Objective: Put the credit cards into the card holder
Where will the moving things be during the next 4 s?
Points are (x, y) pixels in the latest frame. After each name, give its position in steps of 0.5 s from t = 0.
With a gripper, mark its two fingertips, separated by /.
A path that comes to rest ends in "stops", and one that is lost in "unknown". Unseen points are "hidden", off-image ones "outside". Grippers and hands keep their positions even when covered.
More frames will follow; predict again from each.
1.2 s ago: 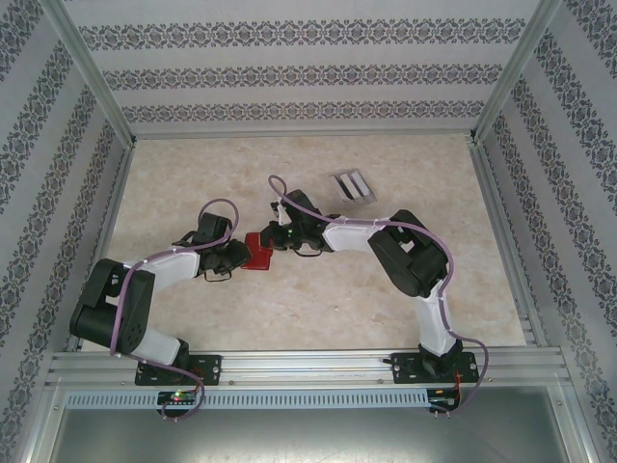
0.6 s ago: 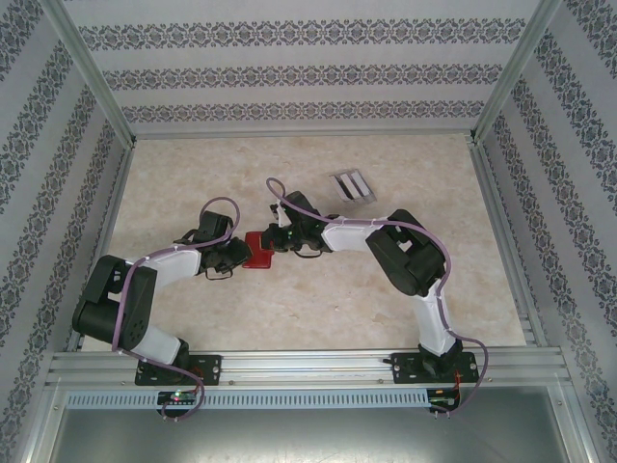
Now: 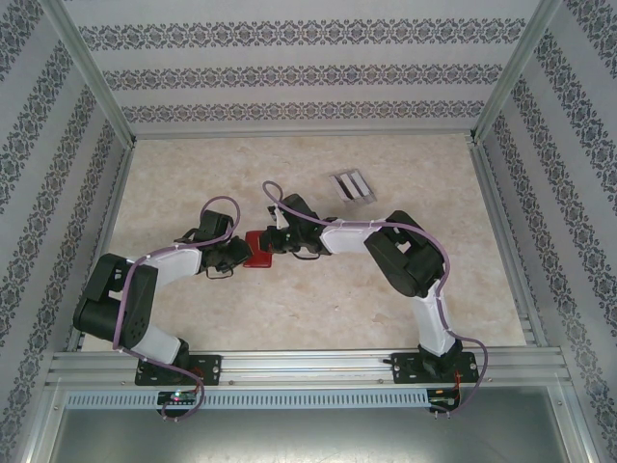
robot's left gripper: (244, 258)/(249, 255) (245, 257)/(250, 254) (245, 257)/(250, 254) (245, 257)/(250, 254) (246, 257)/(250, 254) (247, 256)/(252, 253) (243, 254)/(250, 250) (197, 217)/(228, 208) (189, 232)/(225, 236)
robot's right gripper: (260, 245)/(261, 245) (262, 243)/(262, 243) (262, 240)/(263, 240) (262, 240)/(262, 241) (262, 243)/(262, 243) (265, 244)/(265, 244) (269, 245)/(278, 239) (318, 213)/(350, 198) (402, 233)/(438, 232)

